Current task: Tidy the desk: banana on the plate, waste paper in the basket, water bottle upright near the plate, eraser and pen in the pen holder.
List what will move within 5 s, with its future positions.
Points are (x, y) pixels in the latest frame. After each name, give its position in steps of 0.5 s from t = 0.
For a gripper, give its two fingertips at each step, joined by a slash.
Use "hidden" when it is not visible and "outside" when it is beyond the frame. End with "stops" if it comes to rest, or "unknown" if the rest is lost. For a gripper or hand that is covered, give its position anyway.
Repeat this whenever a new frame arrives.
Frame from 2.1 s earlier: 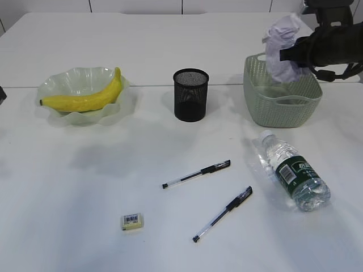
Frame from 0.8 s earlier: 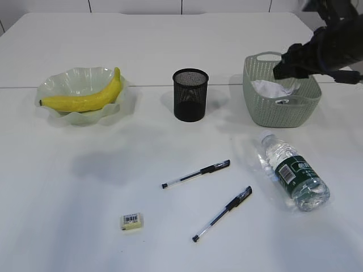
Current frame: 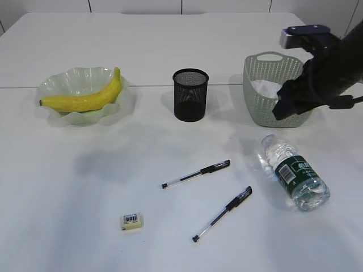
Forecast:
water bottle with green label: (296, 172) (296, 172) (296, 172) (296, 172) (296, 172) (296, 171) (297, 170) (298, 169) (301, 150) (304, 137) (292, 121)
robot's left gripper: outside outside outside outside outside outside outside outside outside outside outside/(21, 122)
robot's right gripper: (275, 117)/(292, 112) (278, 130)/(296, 122) (264, 137)/(281, 129) (256, 147)/(276, 139) (253, 144)/(271, 137) (255, 145)/(271, 138) (257, 145)/(270, 140) (261, 144)/(271, 139) (268, 116)/(279, 111) (268, 101)/(279, 97) (257, 81)/(267, 75)

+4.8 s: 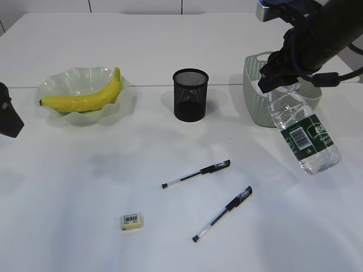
water bottle with green label: (301, 125) (271, 112) (241, 97) (218, 81) (187, 72) (156, 60) (125, 48) (105, 42) (85, 34) (60, 31) (43, 36)
robot's left gripper: outside/(13, 129) outside/(26, 91) outside/(12, 98) (9, 78)/(39, 88) (23, 57)/(53, 69) (32, 47)/(63, 59) (40, 47)/(71, 59) (44, 43)/(75, 58) (44, 43)/(77, 58) (42, 36)/(79, 52) (39, 23)/(78, 39)
robot's right gripper: (263, 87)/(273, 82) (235, 68)/(244, 63) (209, 50)/(217, 45) (190, 30)/(195, 24) (159, 18)/(163, 9) (116, 1)/outside outside outside outside outside outside

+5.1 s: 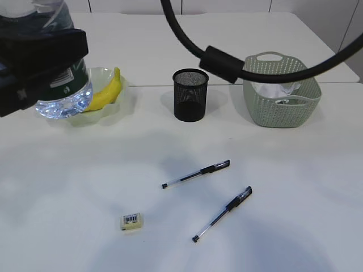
water bottle with green label: (40, 37) (40, 37) (40, 37) (40, 37) (40, 43) (37, 50) (21, 49) (5, 52) (7, 54) (4, 63) (2, 72)
robot's left gripper: (40, 22)/(76, 38) (43, 23)/(73, 36) (44, 23)/(73, 36) (44, 24)/(73, 36) (47, 35)/(76, 48) (50, 44)/(78, 58) (19, 34)/(47, 44) outside/(17, 38) (0, 41)/(28, 47) outside/(21, 52) outside/(7, 59)
robot's right gripper: outside outside outside outside outside outside outside (141, 7)/outside (181, 25)/(201, 9) (240, 35)/(261, 25) (267, 83)/(288, 73)

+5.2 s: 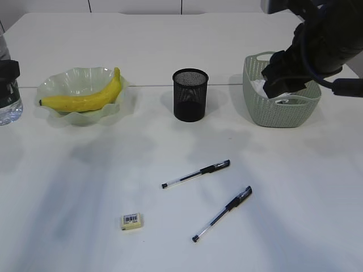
water bottle with green label: (1, 76) (9, 74) (22, 80) (38, 102) (50, 115) (60, 115) (66, 113) (70, 114) stops
robot's left gripper: outside/(12, 66) (4, 71)/(30, 73) (22, 83)/(46, 85) (37, 101)/(59, 104) (48, 120)/(69, 123) (59, 118)/(79, 121) (65, 112)/(84, 115) (67, 112)/(91, 117) (66, 119)/(92, 124) (58, 120)/(86, 126) (39, 114)/(69, 120)
robot's right gripper: (269, 92)/(290, 83) (270, 92)/(291, 83) (271, 92)/(292, 83) (275, 98)/(294, 89) (273, 99)/(293, 90) (271, 99)/(291, 91) (271, 100)/(291, 92) (271, 100)/(291, 92) (271, 100)/(291, 92) (271, 100)/(291, 92) (281, 91)/(301, 83)

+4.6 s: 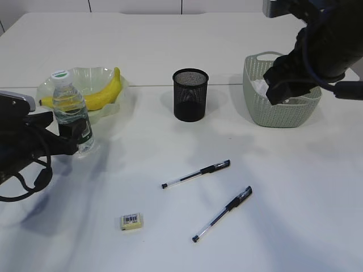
robot's left gripper: (56, 119)/(84, 125) (36, 110)/(67, 116) (4, 93)/(39, 98) outside/(14, 96) outside/(24, 83) (69, 116)/(98, 134) (70, 116)/(98, 132) (65, 134)/(91, 148) (62, 126)/(87, 141) (85, 154)/(101, 175) (96, 190)/(106, 214)
robot's right gripper: (272, 99)/(291, 91) (282, 93)/(302, 85) (288, 101)/(308, 92) (301, 93)/(321, 84) (303, 92)/(323, 82) (304, 94)/(323, 84) (304, 95)/(323, 84) (303, 95)/(323, 85) (303, 95)/(322, 84) (304, 97)/(323, 87) (302, 99)/(321, 88)

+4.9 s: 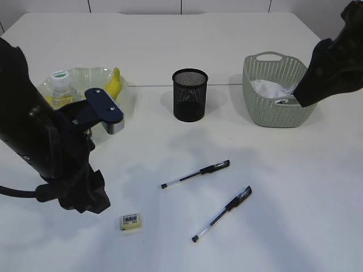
robot's left gripper: (91, 183)/(103, 205) (117, 195)/(125, 221) (122, 207)/(125, 233) (129, 206)/(133, 231) (130, 212)/(133, 237) (132, 212)/(135, 233) (133, 216)/(134, 227) (129, 222)/(131, 234) (143, 205)/(146, 215) (158, 181)/(161, 190) (167, 162)/(170, 171)

